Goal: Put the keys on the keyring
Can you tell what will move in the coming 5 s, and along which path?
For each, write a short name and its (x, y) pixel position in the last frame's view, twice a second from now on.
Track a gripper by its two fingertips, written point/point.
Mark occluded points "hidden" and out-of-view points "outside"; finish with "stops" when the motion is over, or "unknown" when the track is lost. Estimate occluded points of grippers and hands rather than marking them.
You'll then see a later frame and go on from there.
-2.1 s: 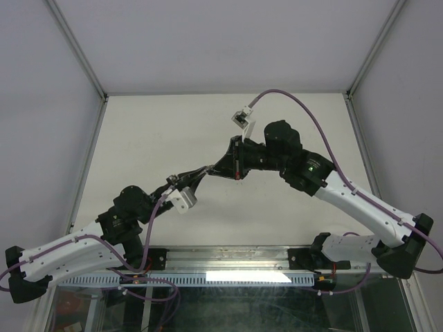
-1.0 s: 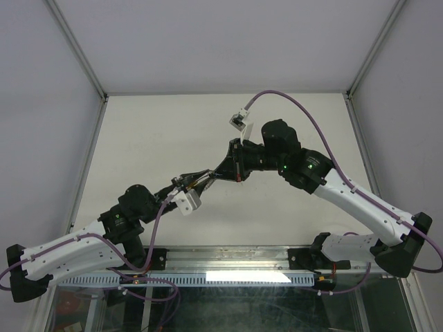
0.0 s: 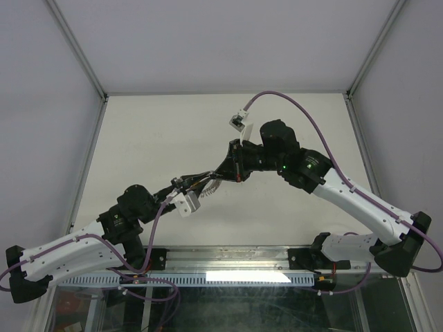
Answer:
large wire keyring with yellow sleeve: (205, 185) (206, 184) (208, 183) (209, 181) (207, 181) hidden hidden (211, 175) (211, 173) stops
robot's left gripper: (210, 172)/(212, 176) (211, 174)/(211, 175) (213, 177)/(213, 178) (213, 177)/(213, 178) (211, 175)/(212, 176) (211, 174)/(212, 175) (212, 173)/(212, 174) (210, 166)/(210, 167) (207, 157)/(208, 157) stops
robot's right gripper: (213, 176)/(213, 176) (213, 176)/(214, 175) (211, 172)/(213, 170) (213, 168)/(217, 166) (213, 171)/(217, 168) (210, 175)/(213, 173) (209, 173)/(213, 170) (229, 157)/(234, 154) (221, 155)/(226, 153) (211, 155)/(215, 154) (208, 155)/(212, 154)

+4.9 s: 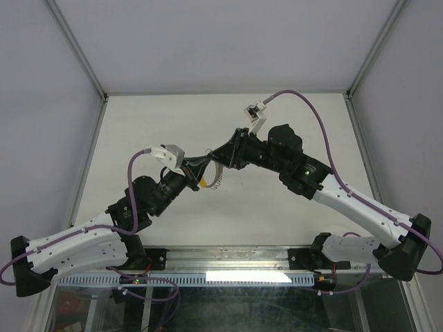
robot's left gripper: (209, 157)/(210, 157) (210, 157)/(211, 158) (211, 158)/(212, 159) (210, 160)/(211, 160) (210, 160)/(211, 161) (211, 164)/(212, 165) stops
robot's right gripper: (208, 155)/(212, 154) (209, 155)/(210, 154) (211, 155)/(211, 155) (211, 159)/(211, 159) (213, 161)/(213, 161) (213, 165)/(213, 165) (214, 168)/(214, 168) (206, 170)/(208, 168) (210, 167)/(214, 164) (217, 182)/(219, 174) (213, 178)/(216, 170)

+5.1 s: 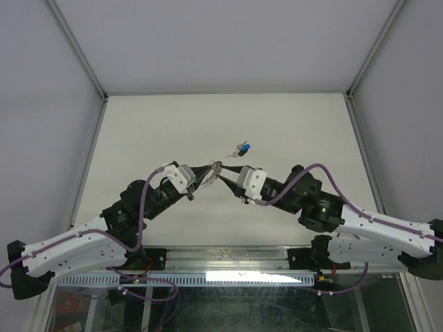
large wire keyring with yellow sleeve: (212, 174) (209, 172) (208, 172) (207, 172) (206, 172) (206, 172) (208, 183) (221, 181) (222, 190) (224, 199) (216, 210)
robot's left gripper: (211, 166)/(211, 167) (207, 166)/(208, 166) (208, 165)/(209, 166) (208, 165)/(209, 166) (208, 165)/(209, 166) (207, 164)/(208, 165) (207, 165)/(212, 172) (198, 173)/(203, 182) (201, 181)/(205, 189) (208, 188)/(209, 195) (211, 192)/(212, 199)
robot's right gripper: (217, 173)/(220, 165) (227, 149)/(232, 144) (216, 164)/(219, 162) (210, 164)/(215, 163) (207, 165)/(211, 164) (207, 164)/(207, 164) (208, 165)/(208, 165) (218, 170)/(218, 170) (222, 182)/(222, 181) (222, 188)/(222, 187) (220, 196)/(220, 196)

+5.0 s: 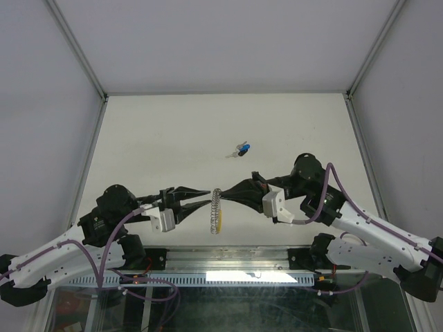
large wire keyring with yellow sleeve: (216, 211) (215, 212) (217, 210) (245, 210) (261, 216) (262, 218) stops
robot's left gripper: (212, 193)/(213, 200) (215, 194)/(216, 200) (216, 192)/(217, 198) (212, 174)/(217, 183) (232, 153)/(243, 159) (236, 153)/(243, 154) (236, 154)/(244, 154) (235, 153)/(243, 153) (237, 153)/(239, 153) (226, 171)/(227, 171) (210, 176)/(218, 179)
robot's right gripper: (220, 196)/(220, 196) (218, 197)/(218, 197) (219, 197)/(219, 197) (245, 200)/(245, 200) (262, 203)/(262, 203) (266, 207)/(266, 207) stops

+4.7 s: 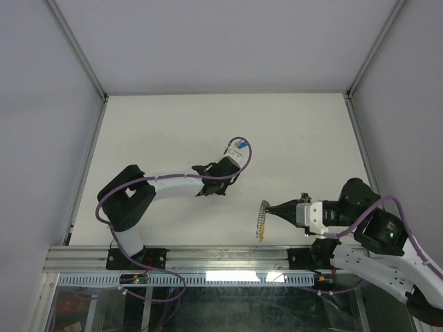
large wire keyring with yellow sleeve: (262, 221) (262, 221) (261, 221) (259, 221) (259, 221) (259, 221) (259, 221) (258, 221) (255, 220) (248, 215) (229, 210)
key with black tag: hidden (230, 156) hidden (230, 156) (230, 156) (230, 156) (230, 156) (230, 156) (225, 153) (212, 154) (200, 168)
robot's left gripper: (218, 184)/(220, 186) (221, 154)/(232, 157) (226, 150)/(239, 154) (218, 145)/(228, 149) (221, 148)/(228, 151) (224, 154)/(229, 157) (226, 153)/(230, 154) (228, 153)/(229, 153) (228, 143)/(229, 144) (213, 146)/(214, 147) (196, 160)/(196, 161)
robot's right gripper: (265, 210)/(265, 209) (265, 210)/(265, 210) (265, 210)/(265, 210) (263, 210)/(263, 209) (262, 210)/(262, 210) (262, 211)/(262, 211) (262, 211)/(262, 211) (261, 211)/(261, 211) (261, 209)/(261, 209) (249, 204)/(249, 204) (223, 201)/(223, 201)

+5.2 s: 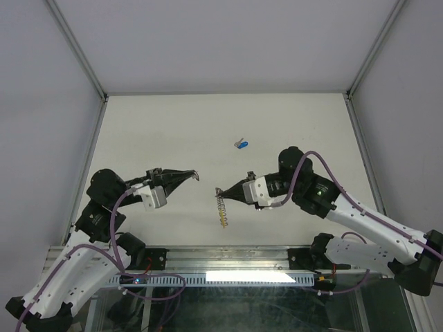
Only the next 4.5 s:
large wire keyring with yellow sleeve: (221, 207) (216, 207) (211, 206) (206, 206) (204, 205) (203, 203) (204, 201) (204, 200) (204, 198) (206, 192)
key with black tag: (196, 176) (197, 180) (197, 185) (198, 188) stops
robot's left gripper: (195, 171)/(195, 172) (195, 182)/(196, 183) (196, 184)/(196, 185) (197, 186)/(197, 187) stops
robot's right gripper: (219, 196)/(219, 196) (216, 190)/(216, 190) (208, 194)/(208, 194) (203, 193)/(203, 193) (202, 191)/(202, 191) (200, 189)/(200, 189) (201, 186)/(201, 186) (202, 184)/(202, 184) (202, 182)/(202, 182) (204, 178)/(204, 178)

